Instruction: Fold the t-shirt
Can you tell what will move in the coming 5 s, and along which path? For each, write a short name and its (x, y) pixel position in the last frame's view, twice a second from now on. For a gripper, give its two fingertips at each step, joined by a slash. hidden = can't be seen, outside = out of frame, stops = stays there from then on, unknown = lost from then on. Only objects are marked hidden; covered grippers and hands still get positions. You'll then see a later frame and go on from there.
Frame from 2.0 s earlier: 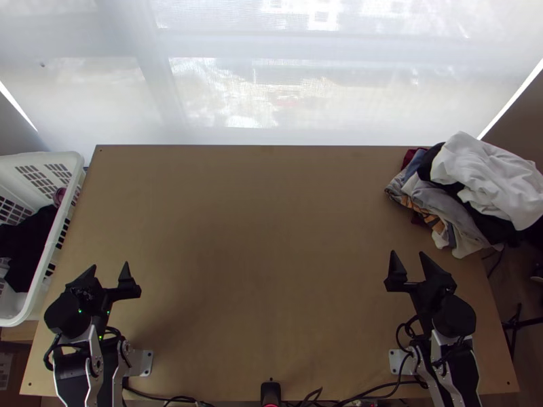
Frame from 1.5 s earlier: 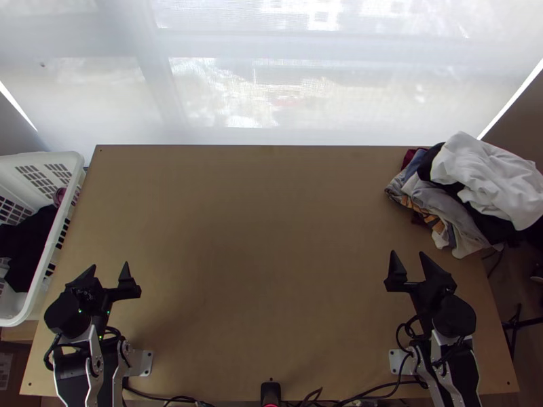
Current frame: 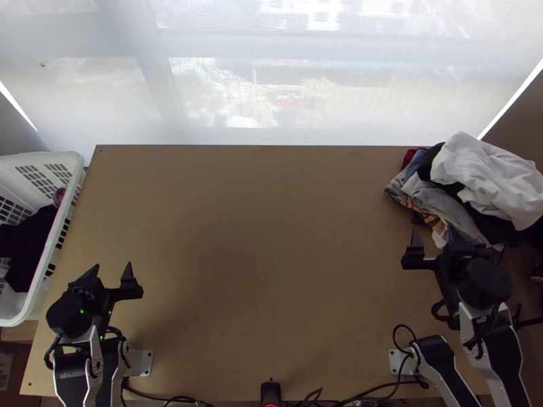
black t-shirt: (24, 246) (24, 246) (24, 246) (24, 246) (24, 246) (24, 246) (24, 246) (22, 236) (57, 221) (153, 217) (225, 228)
robot's left gripper: (100, 265)/(133, 263) (92, 256)/(126, 252) (52, 221)/(82, 207) (4, 218)/(29, 200) (15, 227)/(36, 209) (38, 229)/(56, 214) (58, 228)/(64, 223) (36, 212)/(36, 212) outside (98, 118)/(98, 118) (224, 206)/(224, 206)
robot's right gripper: (409, 228)/(449, 226) (396, 215)/(435, 210) (398, 218)/(436, 213) (400, 228)/(438, 222) (419, 247)/(458, 238) (428, 260)/(466, 246) (430, 265)/(468, 250) (429, 267)/(468, 254) (426, 260)/(466, 247) (420, 257)/(460, 243) (424, 252)/(467, 239)

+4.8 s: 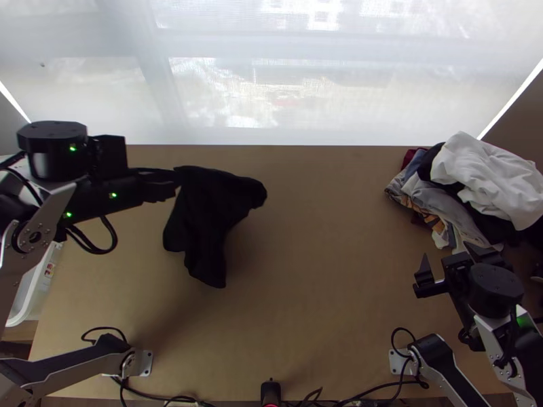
black t-shirt: (210, 215) (247, 246) (268, 264) (271, 266) (271, 266) (271, 266) (270, 263) (269, 253) (278, 239) (288, 224) (294, 213)
robot's left gripper: (187, 176)/(187, 176) (282, 252)/(282, 252) (330, 288)/(351, 319) (230, 246)/(254, 265) (195, 238)/(221, 251) (204, 239)/(210, 242) (211, 210)/(211, 210) (254, 158)/(254, 158) (326, 99)/(326, 99) (309, 62)/(309, 62) (281, 100)/(310, 122)
robot's right gripper: (421, 254)/(463, 240) (433, 250)/(477, 239) (441, 253)/(486, 244) (427, 241)/(470, 229) (412, 229)/(454, 211) (412, 235)/(452, 217) (408, 231)/(449, 212) (407, 226)/(448, 206) (409, 226)/(450, 206) (405, 227)/(445, 207) (386, 239)/(421, 216)

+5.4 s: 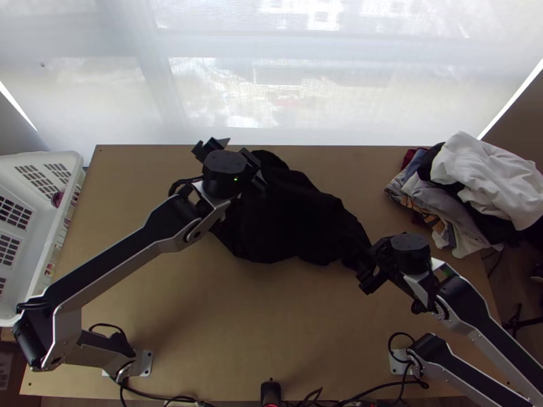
black t-shirt: (282, 217) (283, 221) (284, 222) (288, 221) (290, 220) (294, 216) (287, 199) (268, 183) (248, 176) (229, 180) (219, 180)
robot's left gripper: (232, 136)/(260, 161) (195, 159)/(223, 183) (192, 192)/(217, 215) (208, 225)/(228, 248) (228, 233)/(243, 251) (239, 229)/(239, 229) (217, 179)/(217, 179) (142, 104)/(142, 104) (102, 115)/(102, 115) (61, 114)/(61, 114) (112, 144)/(112, 144)
robot's right gripper: (356, 262)/(382, 238) (347, 257)/(370, 238) (355, 233)/(356, 233) (362, 211)/(362, 211) (366, 211)/(366, 210) (371, 207)/(371, 207) (380, 188)/(381, 188) (402, 135)/(403, 135) (404, 127)/(405, 127) (364, 121)/(364, 121) (316, 127)/(316, 127)

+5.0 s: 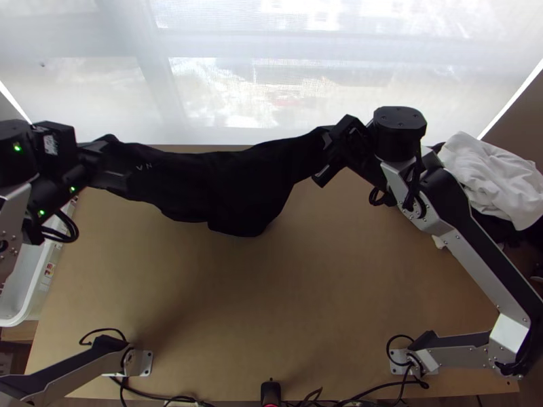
black t-shirt: (219, 180) (233, 204) (246, 227) (255, 242) (255, 242) (255, 242) (256, 240) (260, 237) (271, 232) (287, 233) (294, 235)
robot's left gripper: (112, 144)/(112, 144) (170, 242)/(170, 242) (196, 253)/(196, 253) (141, 210)/(166, 220) (107, 231)/(141, 240) (101, 258)/(135, 265) (107, 263)/(139, 270) (115, 258)/(146, 267) (143, 244)/(172, 256) (170, 235)/(195, 249) (195, 246)/(209, 255)
robot's right gripper: (316, 127)/(316, 127) (366, 177)/(366, 176) (349, 197)/(355, 192) (325, 219)/(350, 196) (272, 277)/(282, 241) (230, 305)/(234, 270) (223, 297)/(225, 281) (251, 255)/(251, 255) (327, 231)/(327, 231) (371, 229)/(371, 229) (377, 229)/(378, 229)

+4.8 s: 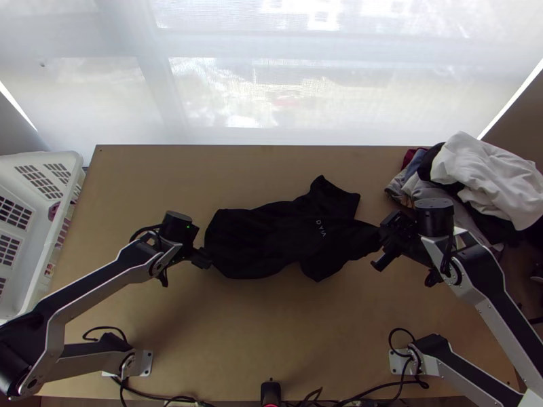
black t-shirt: (294, 235) (294, 235) (294, 231) (281, 201) (262, 175) (248, 190) (254, 244) (261, 268) (260, 254) (259, 243) (259, 242)
robot's left gripper: (184, 239)/(205, 252) (208, 255)/(210, 256) (208, 245)/(208, 245) (168, 187)/(168, 187) (76, 114)/(76, 114) outside outside (101, 217)/(101, 217) (151, 188)/(151, 188) (154, 177)/(166, 179) (143, 184)/(168, 186)
robot's right gripper: (377, 229)/(377, 229) (378, 228)/(378, 228) (379, 227)/(379, 227) (389, 181)/(389, 181) (420, 98)/(420, 98) (461, 85)/(461, 85) (486, 180)/(486, 180) (391, 208)/(391, 208) (351, 181)/(351, 181) (337, 171)/(352, 161) (303, 214)/(325, 193)

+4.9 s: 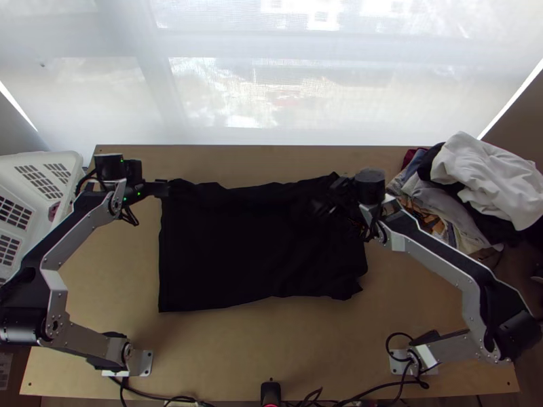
black t-shirt: (259, 242) (259, 242) (259, 239) (259, 238) (259, 236) (259, 235) (259, 235) (259, 235) (259, 235) (258, 231) (257, 230)
robot's left gripper: (145, 182)/(169, 184) (139, 194)/(165, 196) (137, 197)/(163, 199) (137, 195)/(164, 198) (158, 200)/(183, 206) (167, 248)/(188, 264) (164, 282)/(181, 302) (171, 294)/(183, 309) (181, 295)/(182, 296) (175, 271)/(175, 271) (159, 262)/(159, 262)
robot's right gripper: (311, 201)/(333, 181) (292, 239)/(310, 216) (294, 229)/(308, 212) (302, 203)/(303, 203) (300, 216)/(314, 200) (333, 245)/(353, 222) (342, 268)/(361, 243) (337, 275)/(353, 248) (334, 282)/(344, 264) (339, 259)/(339, 258) (349, 271)/(349, 270)

